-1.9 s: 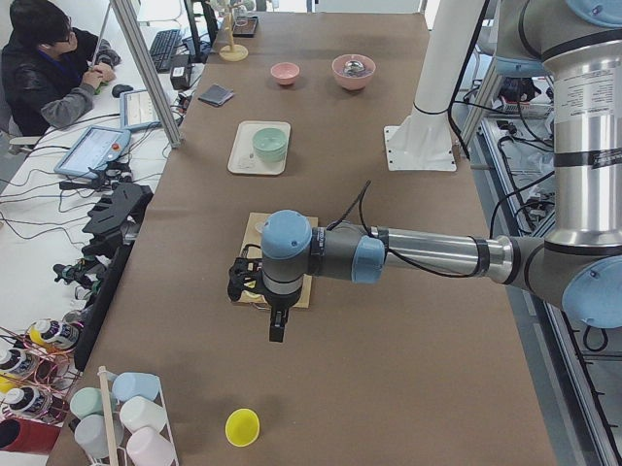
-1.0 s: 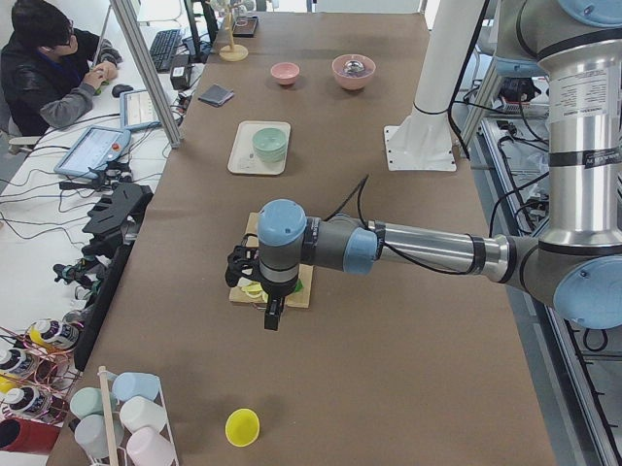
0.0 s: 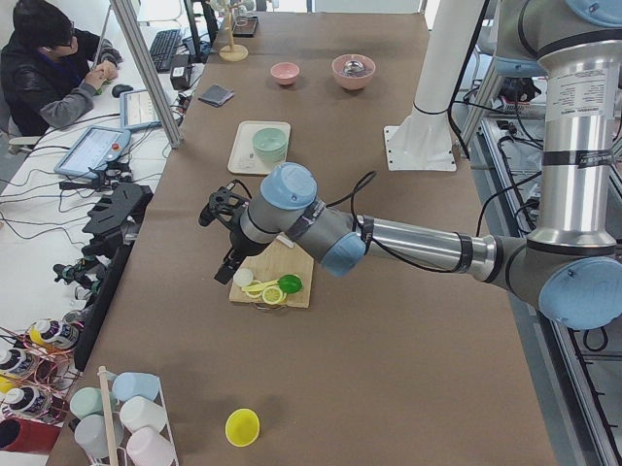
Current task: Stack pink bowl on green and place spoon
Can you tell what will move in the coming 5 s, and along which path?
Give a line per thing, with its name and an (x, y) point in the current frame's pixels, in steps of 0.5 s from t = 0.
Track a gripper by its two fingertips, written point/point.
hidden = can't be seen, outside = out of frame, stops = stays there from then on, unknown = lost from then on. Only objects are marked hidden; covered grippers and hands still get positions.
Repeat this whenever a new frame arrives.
small pink bowl: (285, 73) (285, 73) (285, 73) (285, 73) (285, 73) (285, 73) (285, 73) (279, 73) (269, 79) (270, 94) (270, 110)
robot's left gripper: (220, 278)/(239, 249) (214, 257)/(235, 231) (221, 247)/(242, 226) stops
robot's right gripper: (302, 1)/outside (301, 4)/outside (296, 25)/(294, 17) (292, 52)/(292, 44) (289, 65)/(290, 59) (288, 68)/(289, 64) (288, 67)/(288, 66) (282, 65)/(282, 64) (266, 69)/(267, 69) (271, 81)/(271, 81) (271, 102)/(271, 102)

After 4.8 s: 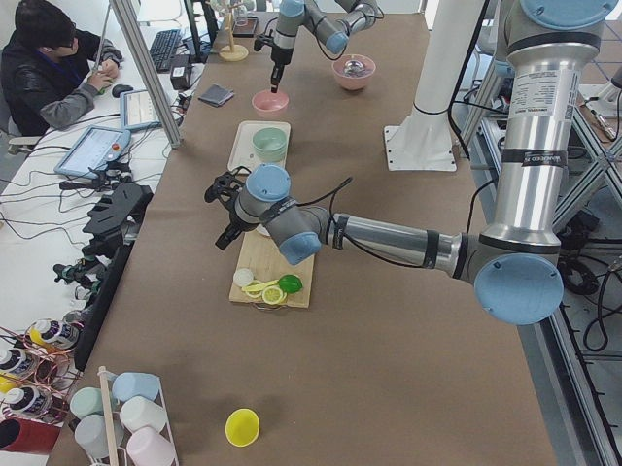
small pink bowl: (270, 104) (270, 120) (269, 135) stops
robot's left gripper: (223, 244)/(244, 222) (224, 245)/(244, 223) (224, 246)/(245, 224) (224, 246)/(244, 223) (224, 245)/(244, 223) (224, 245)/(244, 223) (224, 246)/(244, 223) (224, 246)/(244, 223) (224, 246)/(244, 224) (222, 241)/(242, 218) (232, 227)/(248, 205)
robot's right gripper: (273, 92)/(273, 92) (273, 113)/(273, 112) (273, 123)/(273, 122) (270, 124)/(270, 124) (271, 125)/(271, 124) (271, 126)/(271, 125) (271, 127)/(271, 126) (271, 127)/(271, 126) (270, 126)/(271, 125) (264, 122)/(270, 112) (263, 95)/(266, 85)

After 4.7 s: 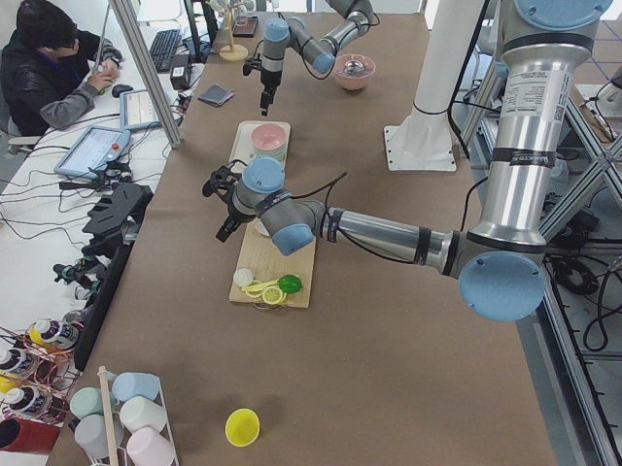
white spoon: (272, 233) (272, 233) (272, 233) (272, 233) (272, 233) (272, 233) (272, 233) (272, 233) (269, 206) (266, 174) (268, 156)
robot's left gripper: (223, 236)/(242, 214) (237, 225)/(252, 204) (248, 233)/(262, 215) (259, 238)/(273, 219) (267, 247)/(280, 230) (276, 245)/(282, 235) (279, 244)/(286, 235) (282, 242)/(285, 238) (280, 231)/(283, 228) (274, 187)/(277, 184) (280, 146)/(282, 142)
robot's right gripper: (263, 115)/(269, 104) (263, 85)/(264, 74) (265, 55)/(264, 45) (278, 33)/(278, 25) (289, 24)/(290, 16) (294, 22)/(296, 13) (294, 22)/(297, 13) (294, 22)/(296, 13) (294, 22)/(296, 13) (299, 24)/(301, 15) (303, 23)/(305, 13)

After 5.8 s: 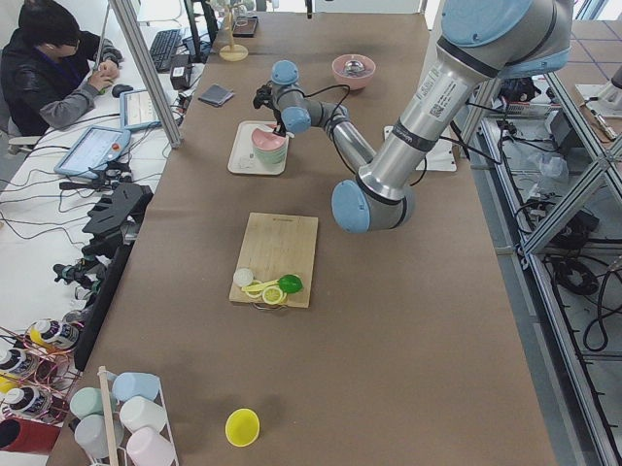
white spoon: (273, 130) (272, 135) (273, 141) hidden hidden hidden hidden (276, 143) stops
robot's left gripper: (283, 137)/(285, 134) (277, 139)/(279, 136) (277, 141)/(279, 137) (273, 142)/(282, 129) (251, 166)/(264, 147) (229, 216)/(246, 195) (227, 261)/(247, 237) (244, 303)/(261, 276) (257, 317)/(270, 287) (254, 321)/(267, 289) (259, 333)/(272, 300)

